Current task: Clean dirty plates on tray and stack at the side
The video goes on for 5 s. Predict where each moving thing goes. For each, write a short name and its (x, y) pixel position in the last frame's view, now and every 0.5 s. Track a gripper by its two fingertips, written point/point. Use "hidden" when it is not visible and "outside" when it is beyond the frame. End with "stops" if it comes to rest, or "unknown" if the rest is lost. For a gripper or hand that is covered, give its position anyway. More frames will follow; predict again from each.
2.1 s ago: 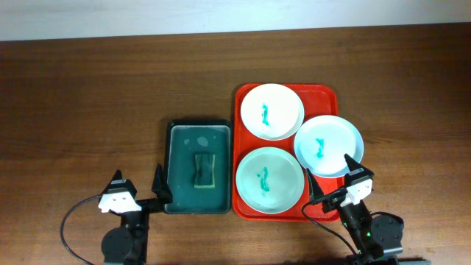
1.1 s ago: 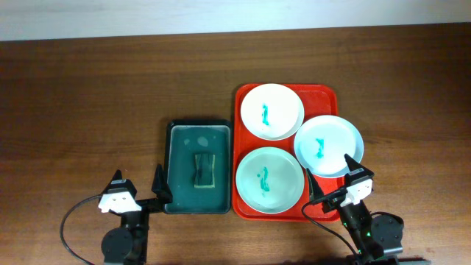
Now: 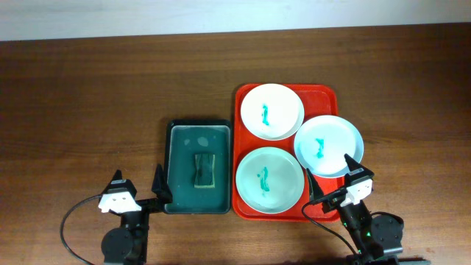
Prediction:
green and yellow sponge: (205, 170) (205, 170) (205, 170) (205, 170) (205, 170) (204, 172) (204, 176) (204, 180) (204, 181) (210, 167) (208, 162)
robot's left gripper: (121, 171)/(158, 165) (121, 171)/(158, 165) (139, 163)/(177, 169) (156, 152)/(191, 151) (179, 163)/(208, 164) (196, 172)/(208, 173) (190, 183)/(214, 183) (200, 194)/(207, 195) (196, 171)/(200, 171) (196, 162)/(215, 165) (207, 167)/(207, 167)
robot's right gripper: (308, 170)/(344, 156) (308, 170)/(344, 156) (313, 179)/(351, 157) (307, 178)/(332, 179) (297, 185)/(306, 186) (290, 183)/(304, 185) (288, 183)/(305, 185) (288, 182)/(306, 185) (288, 183)/(306, 185) (288, 183)/(307, 185) (296, 180)/(312, 184)

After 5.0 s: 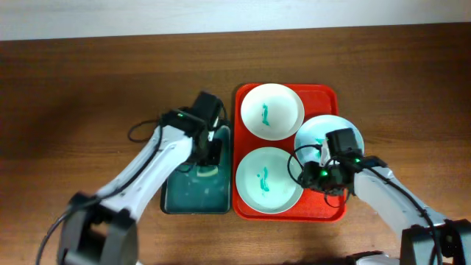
pale green plate: (270, 180) (270, 180) (269, 180) (269, 180) (269, 179) (269, 179) (268, 169) (254, 159) (218, 156) (208, 141) (206, 138)
green and yellow sponge: (208, 162) (218, 154) (240, 163) (263, 174) (256, 175) (221, 154) (202, 157) (195, 167) stops
robot's left gripper: (207, 163)/(207, 163) (213, 153)/(213, 153) (278, 178)/(278, 178) (247, 172)/(247, 172) (261, 181)/(261, 181) (240, 156)/(240, 156) (187, 167)/(203, 168) (126, 156)/(168, 147) stops
robot's right gripper: (298, 180)/(312, 184) (300, 182)/(301, 182) (301, 184)/(301, 184) (300, 184)/(300, 185) (300, 185)/(300, 185) (300, 185)/(300, 185) (300, 186)/(300, 186) (281, 151)/(281, 151) (248, 147)/(248, 147) (240, 136)/(240, 136) (236, 131)/(237, 131)

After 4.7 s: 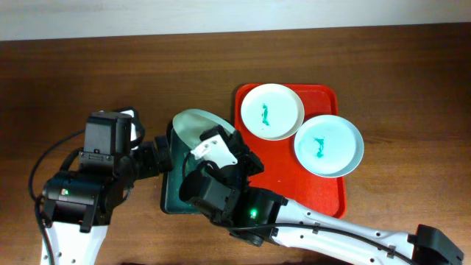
pale green plate: (205, 138) (206, 138) (216, 138) (354, 135) (401, 145) (396, 152) stops
light blue plate: (329, 146) (329, 146) (329, 146) (329, 146) (329, 146) (328, 146) (322, 150) (308, 161) (292, 173) (278, 183) (278, 183)
robot's left gripper: (125, 156)/(167, 147) (125, 156)/(167, 147) (125, 156)/(167, 147) (125, 156)/(167, 147) (125, 156)/(167, 147) (125, 156)/(167, 147) (125, 156)/(167, 147) (125, 156)/(167, 147) (154, 160)/(191, 157) (198, 181)/(198, 181) (197, 161)/(197, 161)
robot's right gripper: (237, 132)/(237, 132) (236, 131)/(237, 131) (248, 135)/(248, 135) (389, 136)/(390, 137) (412, 170)/(421, 185) (359, 144)/(370, 147) (355, 155)/(356, 155) (316, 181)/(316, 181) (314, 162)/(324, 163) (312, 175)/(326, 175) (312, 176)/(326, 176)

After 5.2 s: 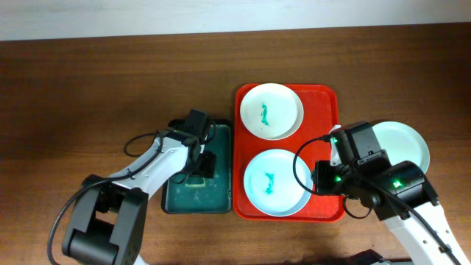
green and yellow sponge: (196, 172) (195, 175) (195, 181) (194, 177) (194, 164) (224, 158) (248, 157) (258, 161) (254, 168) (261, 174) (265, 177)
robot's left gripper: (186, 168)/(208, 171) (186, 173)/(210, 176) (188, 167)/(205, 169) (196, 183)/(196, 183) (196, 157)/(196, 157) (200, 157)/(200, 157) (275, 173)/(275, 173) (250, 165)/(250, 165) (278, 177)/(278, 177) (260, 165)/(260, 165) (270, 176)/(270, 176)
robot's right gripper: (312, 176)/(326, 176) (312, 175)/(326, 176) (312, 176)/(326, 176) (311, 176)/(325, 176) (322, 172)/(340, 175) (305, 175)/(308, 175) (304, 177)/(305, 178) (303, 179)/(304, 179) stops

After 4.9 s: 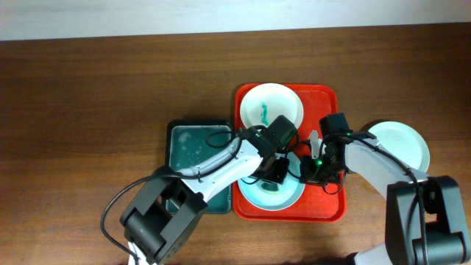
light blue plate: (271, 178) (272, 180) (259, 174) (226, 156) (207, 141) (206, 129) (206, 128) (205, 128) (204, 128) (206, 126) (228, 124)
green and yellow sponge: (272, 178) (224, 172) (196, 168) stops
robot's left gripper: (275, 177)/(275, 177) (211, 140)/(211, 140) (182, 163)/(209, 164) (139, 145)/(181, 138) stops
robot's right gripper: (302, 181)/(302, 181) (302, 181)/(302, 181) (308, 190)/(308, 190) (268, 152)/(268, 152) (238, 131)/(238, 131) (246, 123)/(246, 123) (246, 123)/(246, 123) (244, 120)/(245, 120) (241, 120)/(242, 119) (246, 113)/(246, 113) (254, 121)/(255, 121)

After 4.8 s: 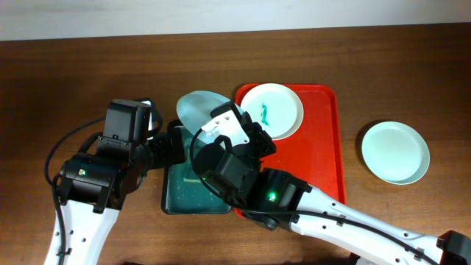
light blue plate: (211, 121) (252, 127) (342, 142) (396, 151) stops
white plate: (272, 111) (272, 111) (272, 111) (272, 111) (272, 111) (277, 127) (281, 156) (283, 173) stops
robot's left gripper: (139, 147)/(180, 140) (139, 147)/(181, 140) (139, 147)/(181, 140) (139, 147)/(181, 140) (139, 147)/(180, 140) (139, 147)/(180, 140) (139, 147)/(180, 140) (140, 147)/(182, 140) (190, 175)/(201, 175) (191, 180)/(202, 181) (199, 162)/(199, 162)
robot's right gripper: (246, 114)/(246, 114) (288, 129)/(288, 129) (429, 159)/(429, 160) (404, 153)/(412, 168) (305, 114)/(321, 115) (301, 132)/(302, 132) (315, 175)/(315, 175) (312, 167)/(323, 171) (317, 164)/(331, 167) stops

